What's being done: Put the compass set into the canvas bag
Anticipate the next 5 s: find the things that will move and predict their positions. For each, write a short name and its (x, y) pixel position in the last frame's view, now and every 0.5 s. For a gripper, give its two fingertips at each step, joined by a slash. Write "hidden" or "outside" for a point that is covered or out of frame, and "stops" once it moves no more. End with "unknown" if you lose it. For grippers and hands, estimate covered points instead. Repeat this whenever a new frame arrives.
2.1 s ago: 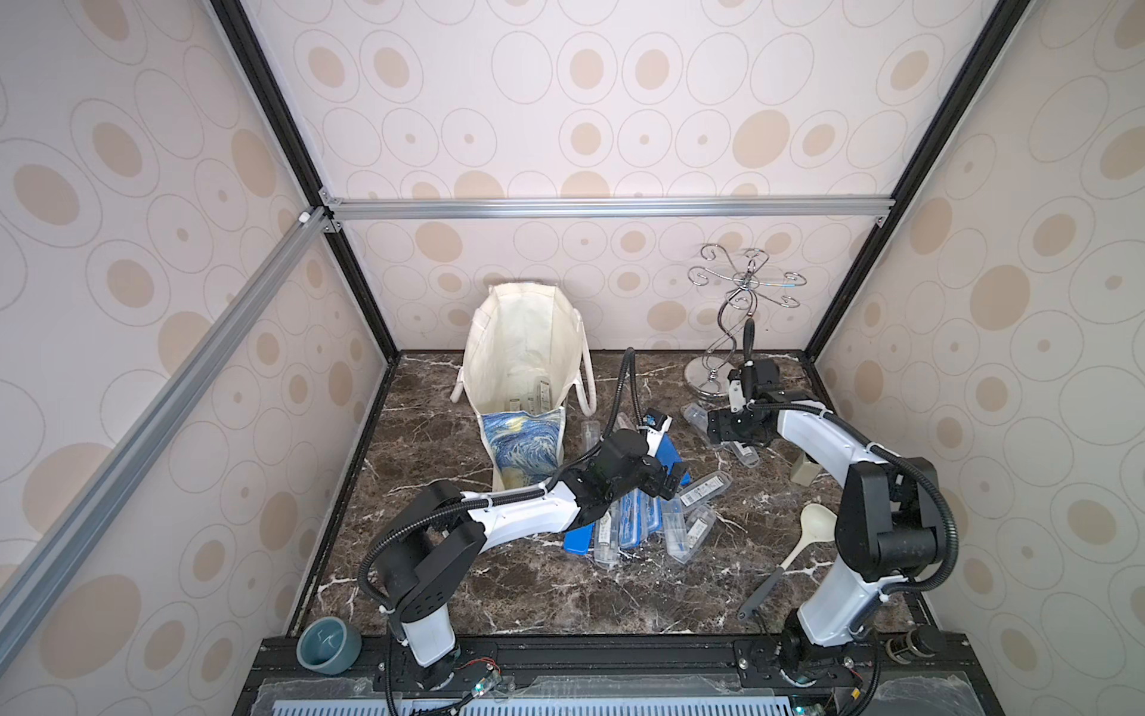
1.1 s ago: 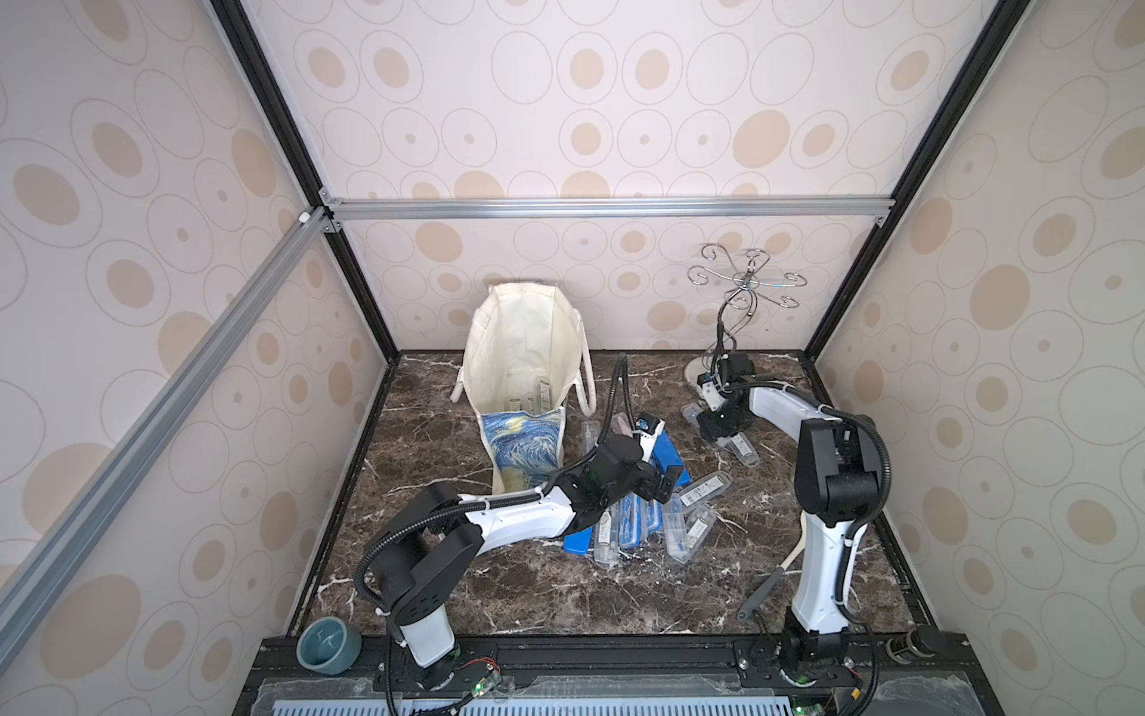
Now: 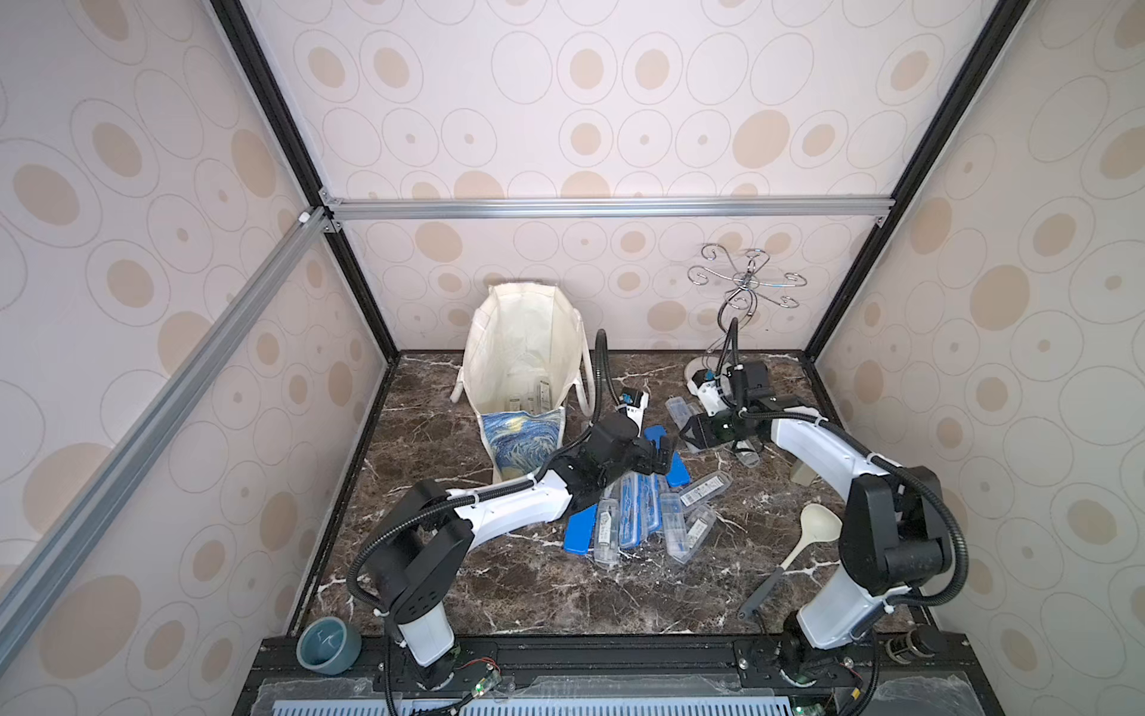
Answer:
clear bluish compass case: (685, 422) (685, 421) (678, 419) (677, 413) (680, 411) (679, 404) (675, 358) hidden hidden hidden hidden
robot's left gripper: (633, 428)/(674, 436) (641, 396)/(683, 399) (661, 411)/(686, 413) (674, 408)/(682, 408) (678, 405)/(684, 405) (675, 407)/(681, 407) (670, 345)/(676, 346) (596, 299)/(604, 300) (517, 321)/(525, 321) (528, 382)/(534, 382) (528, 385)/(544, 386)
robot's right gripper: (683, 434)/(696, 430) (678, 439)/(690, 434) (677, 439)/(689, 433) (676, 432)/(688, 425) (676, 429)/(688, 423) (674, 435)/(697, 424) (697, 448)/(735, 436) (697, 452)/(737, 445) stops

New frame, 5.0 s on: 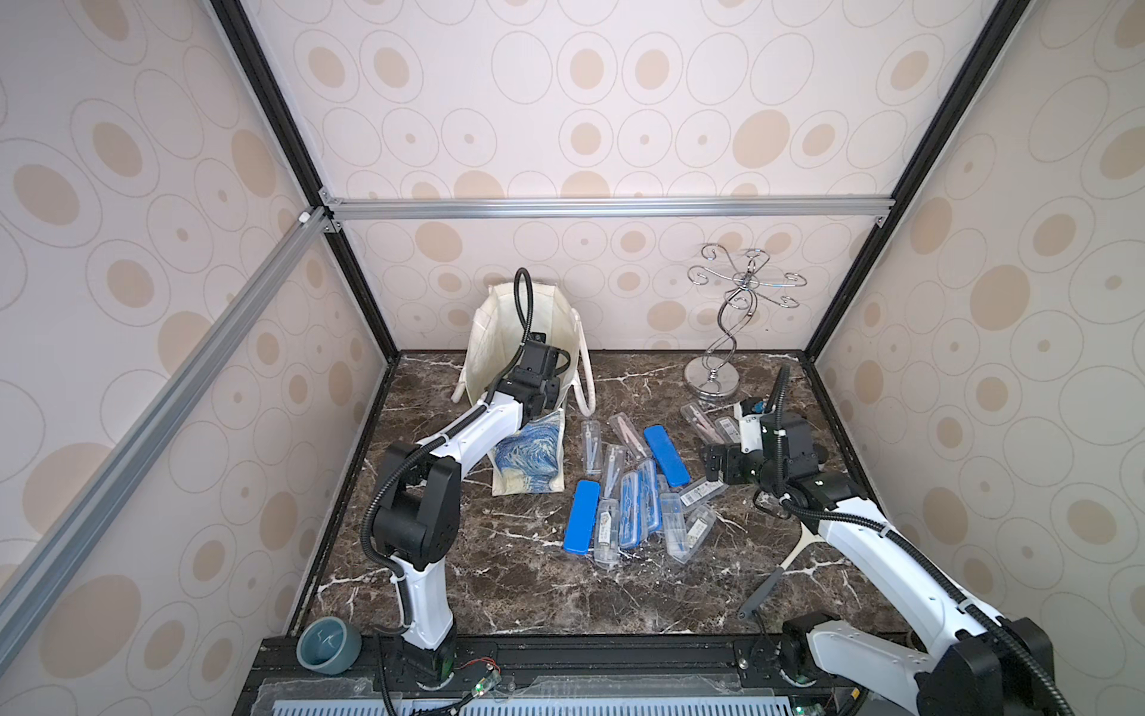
clear greyish compass case: (737, 442) (737, 442) (737, 442) (737, 442) (737, 442) (737, 442) (737, 442) (737, 442) (736, 438) (724, 429) (702, 422)
robot's left gripper: (527, 385)/(545, 385) (514, 357)/(558, 355) (551, 349)/(595, 354) (645, 397)/(687, 412) (653, 426)/(695, 438) (647, 438)/(688, 450) (646, 439)/(687, 451) (645, 440)/(686, 452) (645, 440)/(686, 451) (651, 435)/(692, 443) (671, 410)/(710, 416)
robot's right gripper: (702, 451)/(744, 448) (702, 455)/(744, 453) (705, 462)/(748, 462) (715, 465)/(754, 468) (725, 461)/(761, 467) (728, 449)/(754, 450) (730, 447)/(755, 446) (732, 452)/(749, 451) (731, 459)/(748, 459) (720, 446)/(736, 447) (698, 442)/(711, 441)

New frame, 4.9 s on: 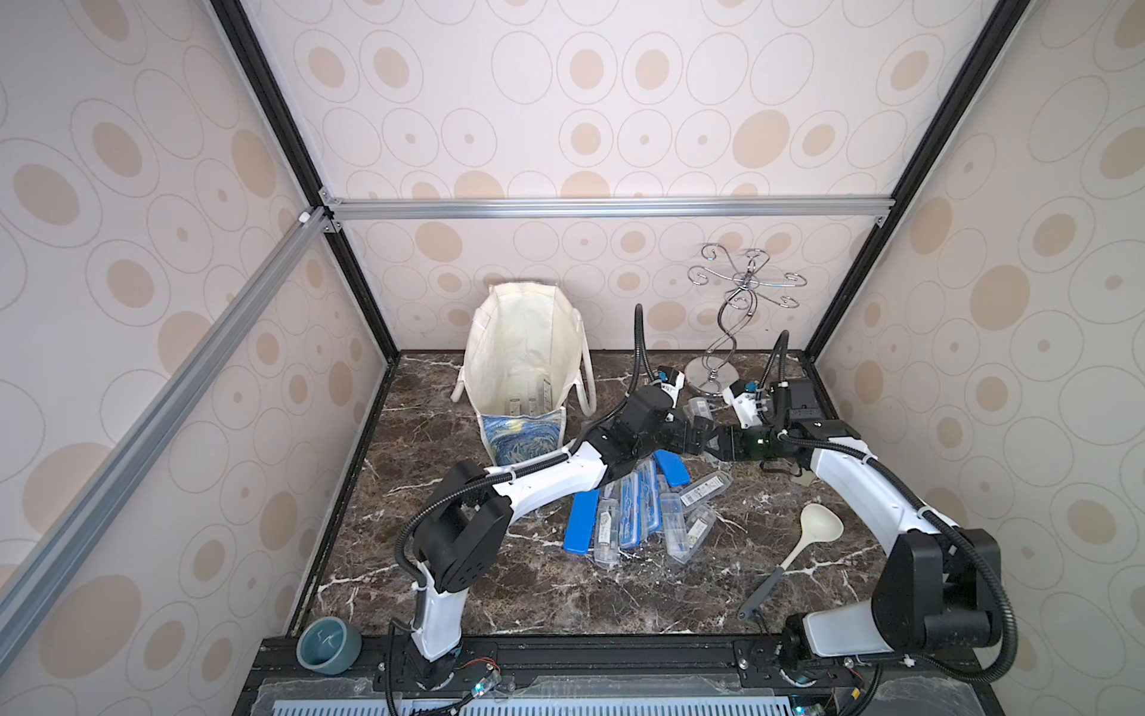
clear greyish compass case: (703, 422) (698, 422) (696, 418) (695, 416) (687, 404) (657, 365) hidden hidden hidden hidden hidden
robot's left gripper: (668, 414)/(708, 420) (677, 410)/(705, 413) (694, 403)/(701, 404) (695, 403)/(701, 403) (693, 371)/(699, 372) (642, 321)/(650, 323) (546, 281)/(556, 281) (514, 352)/(522, 351) (524, 385)/(532, 385) (518, 382)/(541, 380) (514, 355)/(558, 352)
robot's right gripper: (702, 443)/(715, 443) (693, 445)/(706, 444) (692, 439)/(704, 438) (687, 440)/(708, 437) (695, 441)/(728, 435) (702, 450)/(738, 445) (698, 457)/(734, 454) stops

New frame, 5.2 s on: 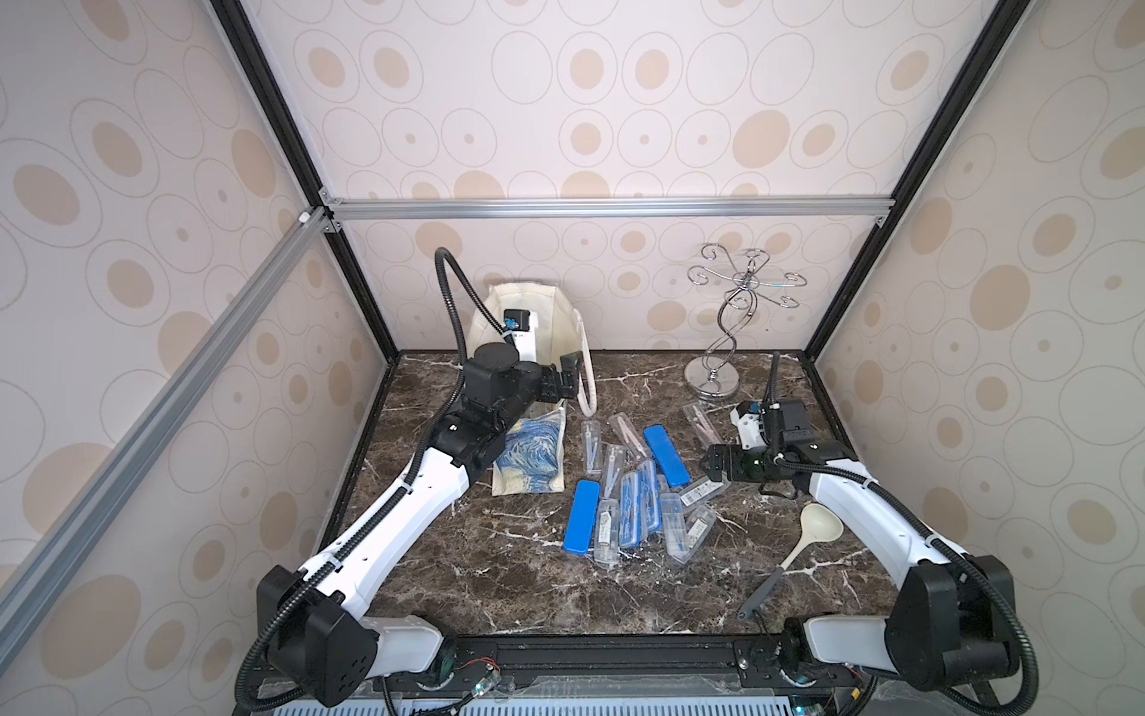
robot's left gripper: (536, 353)/(581, 355) (626, 395)/(670, 411) (639, 421)/(682, 433) (638, 424)/(681, 433) (639, 424)/(681, 433) (636, 431)/(678, 438) (635, 426)/(677, 431) (653, 412)/(691, 415) (681, 406)/(701, 407) (699, 409)/(704, 409) (697, 409)/(702, 409)
robot's right gripper: (702, 463)/(740, 465) (720, 465)/(763, 471) (705, 443)/(738, 445) (696, 438)/(725, 437) (697, 441)/(717, 439) (698, 446)/(714, 444) (693, 442)/(709, 442) (691, 446)/(706, 446) (691, 448)/(705, 448) (691, 445)/(706, 443) (682, 448)/(714, 445)

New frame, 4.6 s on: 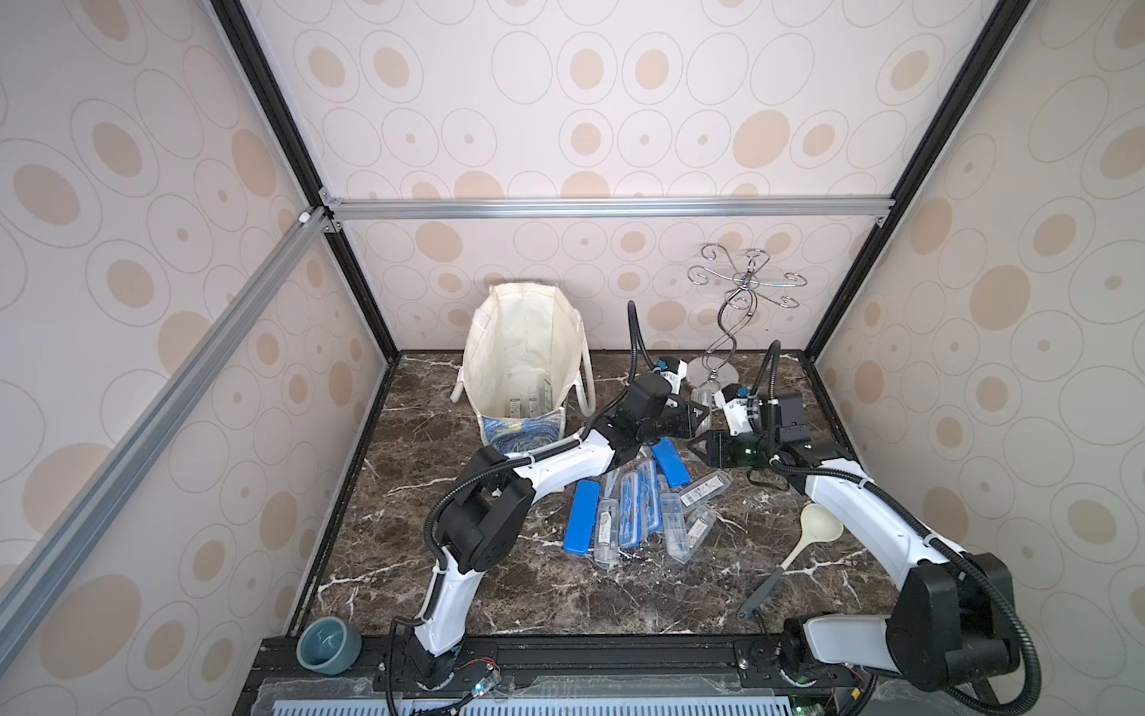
cream canvas bag with blue print: (524, 385) (524, 385) (524, 385) (524, 385) (524, 385) (524, 385) (524, 385) (524, 385) (528, 384) (546, 382) (551, 383)
robot's left gripper: (700, 409)/(704, 409) (695, 407)/(700, 408) (683, 350)/(689, 351) (588, 300)/(596, 301) (513, 343)/(520, 343) (530, 384)/(537, 384) (525, 385)/(546, 384) (517, 371)/(562, 369) (565, 371)/(612, 381) (634, 408)/(677, 428) (625, 403)/(671, 420)
robot's right gripper: (690, 444)/(706, 443) (682, 448)/(714, 445) (718, 452)/(757, 459) (712, 460)/(750, 468) (711, 460)/(748, 468) (712, 461)/(749, 469) (711, 459)/(749, 467) (718, 461)/(757, 470) (730, 471)/(773, 481) (725, 479)/(767, 489) (718, 480)/(758, 491)

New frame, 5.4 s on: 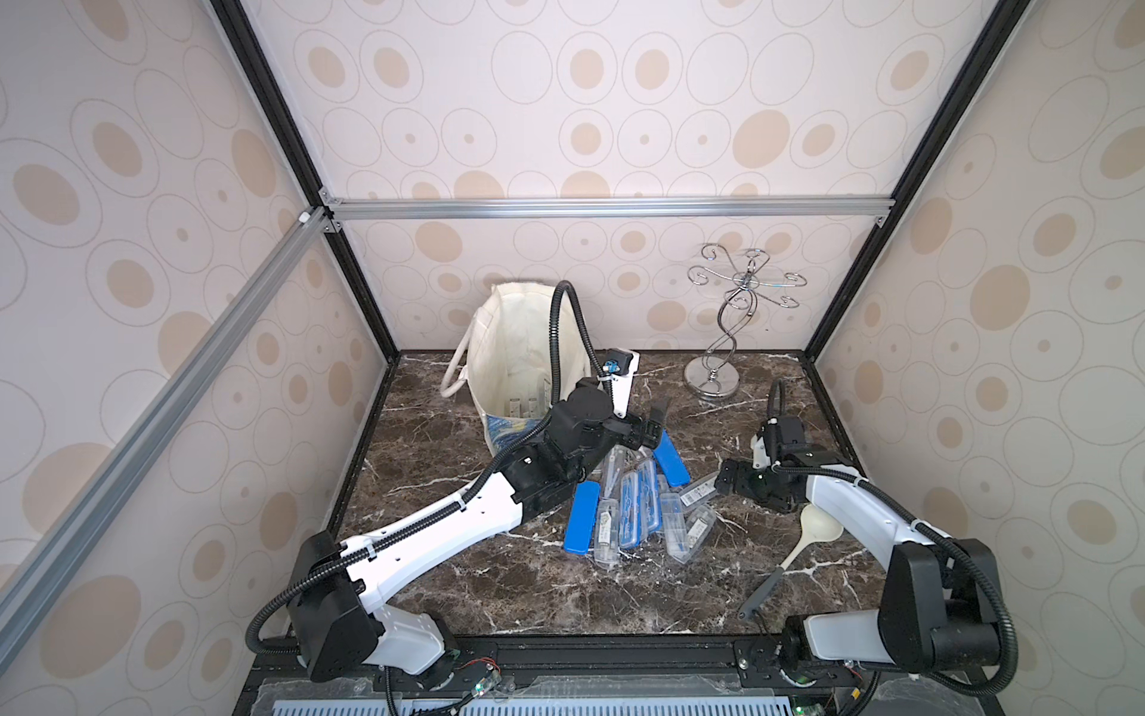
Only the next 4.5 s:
clear compass case with white label: (703, 490) (703, 490) (704, 493) (705, 495) (701, 490) (698, 489) (702, 495) (702, 491) (699, 474) (699, 442)
robot's left gripper: (618, 381)/(668, 398) (663, 426)/(705, 444) (660, 427)/(703, 444) (655, 433)/(698, 449) (654, 433)/(696, 449) (651, 434)/(694, 449) (647, 438)/(689, 451) (647, 437)/(689, 450) (646, 442)/(687, 455) (662, 447)/(699, 463)
robot's right gripper: (717, 483)/(757, 496) (713, 479)/(751, 496) (696, 476)/(732, 489) (697, 481)/(727, 490) (693, 467)/(716, 474) (687, 463)/(714, 471) (691, 488)/(718, 494) (691, 481)/(710, 486) (688, 469)/(706, 473) (692, 427)/(709, 431)

